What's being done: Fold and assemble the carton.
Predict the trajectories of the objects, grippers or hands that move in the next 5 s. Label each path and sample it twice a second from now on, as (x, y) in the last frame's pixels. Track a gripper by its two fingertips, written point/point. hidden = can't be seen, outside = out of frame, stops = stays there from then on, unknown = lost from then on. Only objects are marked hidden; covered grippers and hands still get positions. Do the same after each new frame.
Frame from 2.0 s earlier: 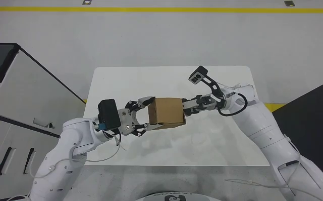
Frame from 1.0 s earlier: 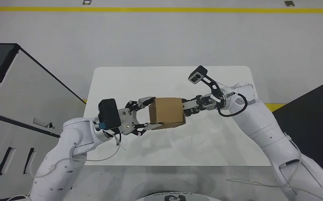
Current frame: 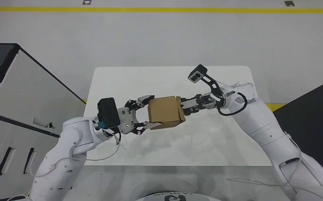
robot's right gripper: (180, 108)/(177, 110) (183, 106)/(177, 110) (184, 107)/(177, 112) (182, 108)/(177, 111) (180, 109)/(176, 111) (178, 109)/(176, 111) (177, 110)/(176, 111) (177, 110)/(176, 111) (179, 109)/(179, 109) (179, 110)/(179, 110) (175, 112)/(175, 112)

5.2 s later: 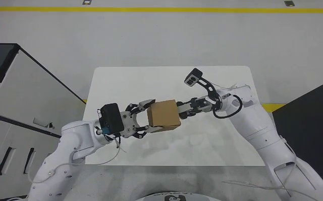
brown cardboard carton: (164, 116) (161, 115) (158, 112) (155, 95) (150, 88) (157, 87) (157, 84) (160, 86) (161, 86) (161, 86) (166, 84)
robot's left gripper: (157, 102)/(164, 127) (153, 100)/(161, 125) (148, 96)/(157, 121) (138, 81)/(148, 103) (128, 75)/(138, 94) (137, 76)/(148, 96) (134, 74)/(145, 92) (139, 76)/(149, 95) (140, 77)/(151, 96) (139, 77)/(150, 95) (130, 74)/(148, 104)
robot's right gripper: (175, 113)/(174, 113) (177, 110)/(177, 110) (193, 100)/(179, 108) (204, 100)/(177, 90) (198, 101)/(180, 80) (182, 106)/(169, 78) (176, 109)/(161, 79) (176, 108)/(160, 77) (177, 106)/(161, 75) (170, 98)/(160, 78) (173, 95)/(164, 75)

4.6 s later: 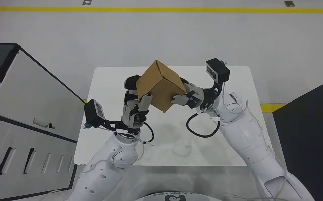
brown cardboard carton: (161, 86) (168, 83) (174, 80) (177, 80) (179, 80) (181, 81) (178, 82) (178, 81) (179, 81) (179, 73) (180, 64)
robot's left gripper: (139, 77)/(150, 95) (128, 74)/(147, 106) (128, 74)/(145, 108) (118, 72)/(140, 120) (96, 66)/(121, 117) (94, 69)/(119, 119) stops
robot's right gripper: (170, 98)/(160, 78) (176, 94)/(166, 74) (185, 88)/(176, 70) (187, 97)/(182, 72) (187, 96)/(182, 72) (184, 98)/(184, 67) (179, 102)/(184, 62) (177, 104)/(185, 60) (178, 103)/(187, 58) (178, 88)/(189, 49) (180, 83)/(192, 44)

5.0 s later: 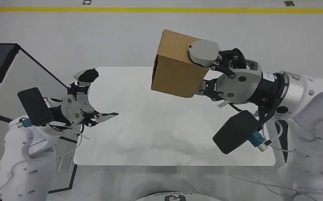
brown cardboard carton: (180, 64) (178, 69) (180, 73) (188, 74) (197, 76) (196, 77) (196, 78) (202, 73) (197, 66) (184, 58) (172, 58)
robot's right gripper: (180, 83)/(192, 44) (180, 83)/(190, 47) (178, 94)/(185, 67) (186, 109)/(200, 67) (198, 101)/(208, 52) (207, 94)/(205, 45) (209, 107)/(192, 58) (217, 109)/(191, 59) (217, 60)/(173, 52) (212, 53)/(164, 64) (196, 56)/(154, 78)

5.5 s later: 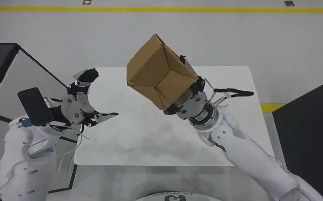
brown cardboard carton: (160, 72) (166, 70) (171, 68) (175, 66) (172, 68) (165, 80) (169, 89) (181, 93) (193, 97) (200, 97) (202, 95)
robot's right gripper: (181, 59)/(146, 93) (185, 60)/(157, 94) (175, 64)/(153, 98) (184, 61)/(172, 97) (175, 62)/(158, 99) (187, 61)/(158, 101) (202, 85)/(159, 110) (195, 117)/(169, 107) (209, 124)/(190, 96) (206, 124)/(204, 77) (207, 113)/(212, 74)

